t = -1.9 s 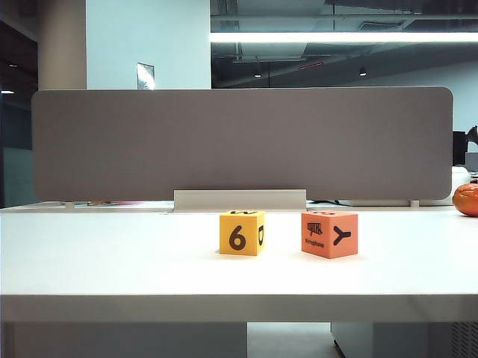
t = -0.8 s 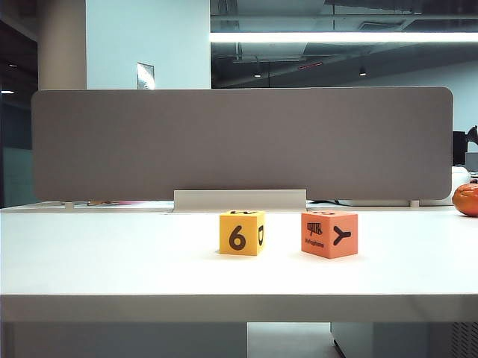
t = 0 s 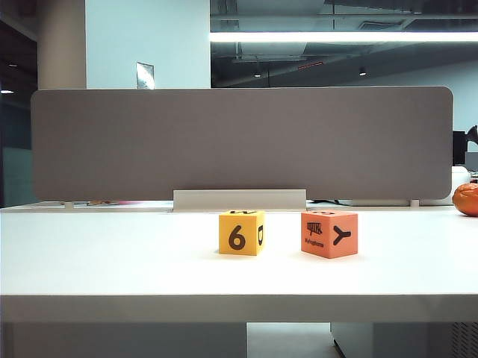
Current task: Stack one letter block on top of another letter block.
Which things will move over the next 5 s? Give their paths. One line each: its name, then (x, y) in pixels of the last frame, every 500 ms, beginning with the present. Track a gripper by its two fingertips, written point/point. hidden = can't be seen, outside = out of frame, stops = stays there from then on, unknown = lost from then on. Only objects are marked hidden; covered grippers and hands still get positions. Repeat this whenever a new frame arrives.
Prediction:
orange letter block: (329, 234) (329, 234) (329, 234) (329, 234) (329, 234) (329, 234) (329, 234) (329, 234) (328, 233) (312, 185) (288, 181)
robot's right gripper: outside outside (450, 74)/(458, 78) (355, 104)/(386, 116) (314, 174)/(360, 180) (303, 201)/(346, 195) (308, 241)/(351, 231) (309, 239)/(346, 230) (315, 236)/(339, 230) (301, 186)/(325, 183) (260, 152)/(284, 150)

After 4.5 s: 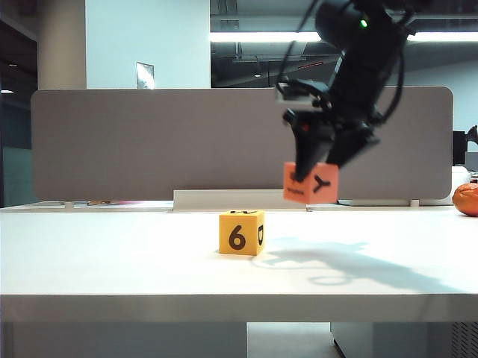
orange letter block: (311, 183) (286, 180) (262, 178) (249, 181) (248, 184) (246, 194) stops
robot's right gripper: (299, 184)/(323, 180) (259, 152)/(283, 150) (240, 175)/(264, 172) (236, 183)/(261, 180) (236, 186)/(260, 184) (225, 194)/(260, 191) (221, 185)/(264, 183) (253, 92)/(257, 93) (323, 52)/(324, 52) (395, 77)/(396, 78) (443, 83)/(444, 83)

